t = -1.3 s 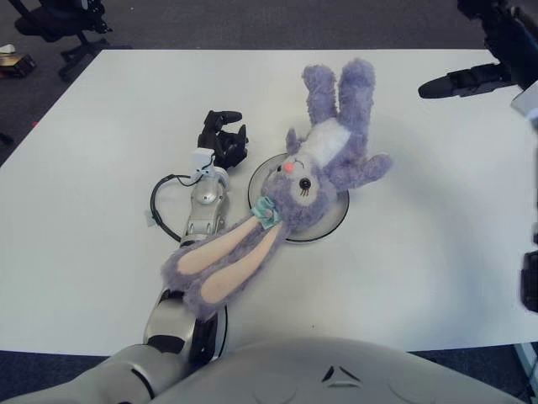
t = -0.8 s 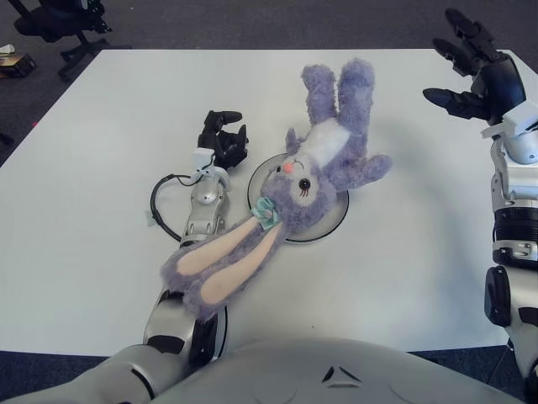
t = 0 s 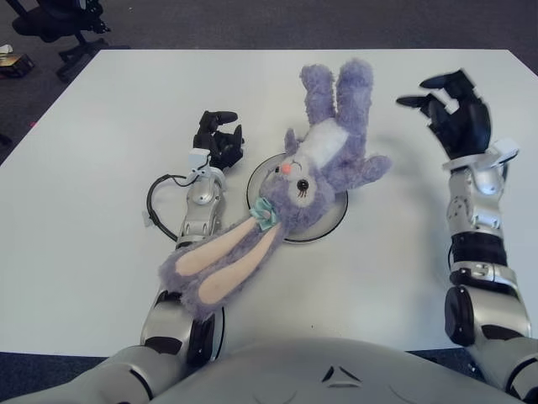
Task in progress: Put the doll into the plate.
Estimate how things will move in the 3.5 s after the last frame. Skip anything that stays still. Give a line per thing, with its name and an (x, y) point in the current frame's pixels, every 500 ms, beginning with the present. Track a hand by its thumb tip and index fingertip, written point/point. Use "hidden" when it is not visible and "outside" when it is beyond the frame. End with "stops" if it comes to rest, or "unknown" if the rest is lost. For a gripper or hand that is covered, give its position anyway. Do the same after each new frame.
left black robot hand: (240, 125)/(236, 116) (231, 126)/(229, 117) (227, 127)/(226, 117) (223, 127)/(224, 118) stops
right black robot hand: (397, 101)/(420, 84) (391, 144)/(406, 124) (388, 149)/(401, 127) (386, 155)/(395, 131) (383, 160)/(390, 135) stops

